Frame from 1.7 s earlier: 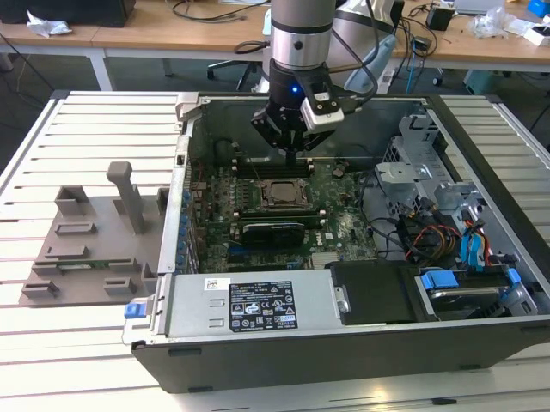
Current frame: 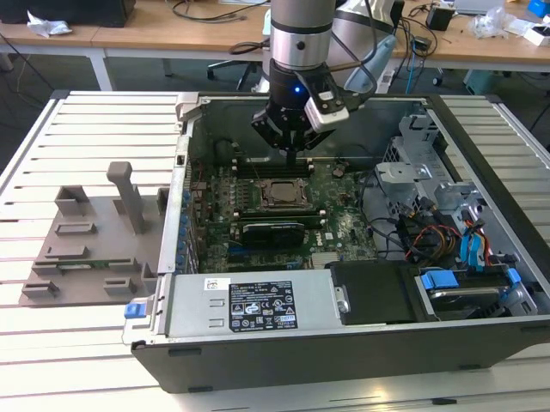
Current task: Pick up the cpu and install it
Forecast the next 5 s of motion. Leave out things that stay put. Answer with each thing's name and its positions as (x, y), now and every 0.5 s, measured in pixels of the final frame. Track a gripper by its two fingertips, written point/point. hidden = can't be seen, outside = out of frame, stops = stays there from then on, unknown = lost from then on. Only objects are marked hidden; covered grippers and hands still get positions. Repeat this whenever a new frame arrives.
gripper: (291, 167)/(290, 167) (291, 167)/(291, 167) (291, 167)/(291, 167) (291, 167)/(291, 167) (291, 167)/(291, 167) (291, 167)/(291, 167) (291, 167)/(291, 167) (291, 167)/(291, 167) (286, 167)/(286, 167) (279, 167)/(279, 167) (273, 167)/(273, 167)

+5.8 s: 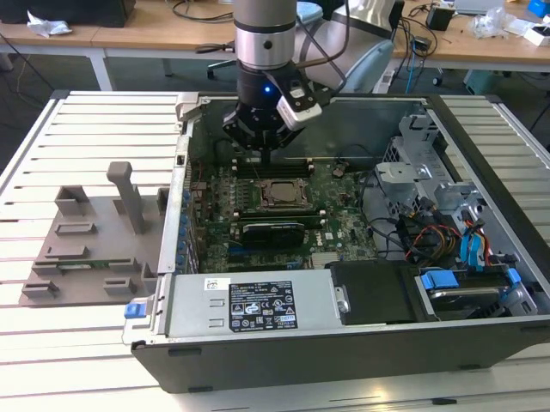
metal CPU socket lever: (255, 170) (255, 170) (255, 170) (255, 170) (255, 170) (255, 170) (256, 170) (258, 170) (260, 169) (261, 169) (278, 171)
gripper: (266, 167)/(266, 167) (262, 167)/(262, 167) (259, 167)/(259, 167) (255, 164)/(255, 164) (248, 164)/(248, 164) (242, 160)/(242, 160) (240, 159)/(240, 159) (246, 159)/(246, 159) (251, 159)/(251, 159) (257, 159)/(257, 159) (261, 159)/(261, 159)

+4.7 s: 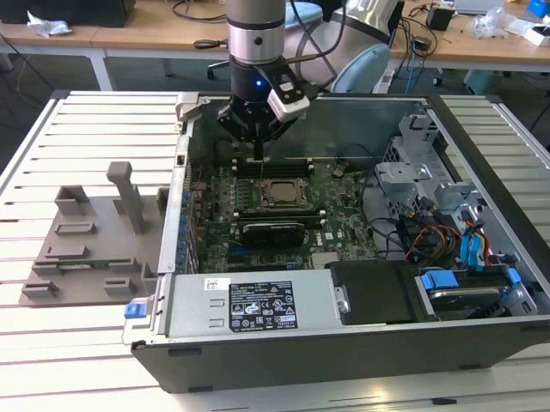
metal CPU socket lever: (262, 169) (278, 171) stops

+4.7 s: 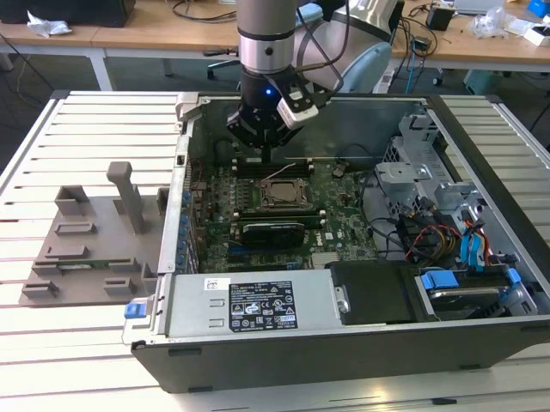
gripper: (266, 164)/(266, 164) (266, 165)/(266, 165) (266, 166)/(266, 166) (266, 167)/(266, 167) (266, 168)/(266, 168) (266, 170)/(265, 170) (265, 169)/(265, 169) (266, 169)/(266, 169) (268, 171)/(268, 171) (269, 173)/(269, 173) (272, 173)/(271, 173)

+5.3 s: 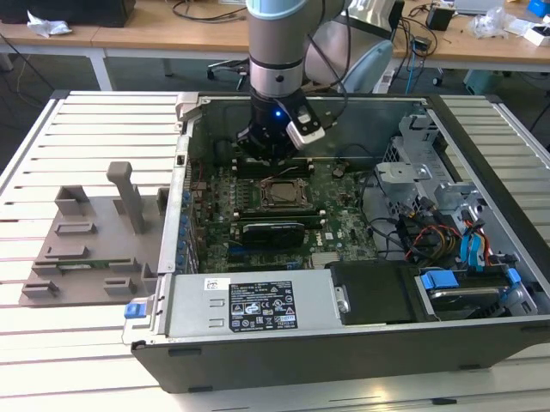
gripper: (273, 174)/(273, 174) (277, 175)/(277, 175) (279, 176)/(279, 176) (282, 177)/(282, 177) (285, 178)/(285, 178) (287, 179)/(287, 179) (288, 179)/(288, 179) (289, 177)/(288, 177) (289, 181)/(289, 181) (290, 184)/(289, 184) (290, 186)/(290, 186)

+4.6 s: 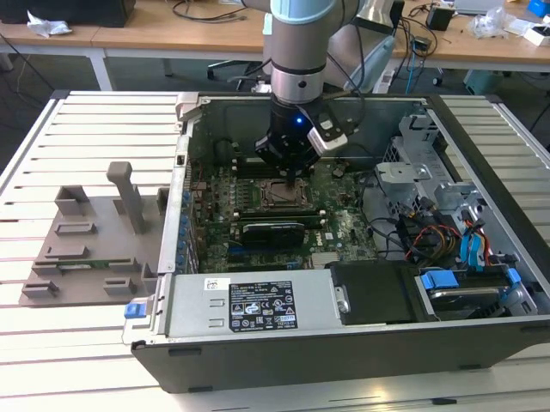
gripper: (290, 184)/(289, 184) (290, 186)/(290, 186) (290, 186)/(290, 186) (290, 184)/(290, 184) (291, 182)/(291, 182) (292, 172)/(292, 172) stops

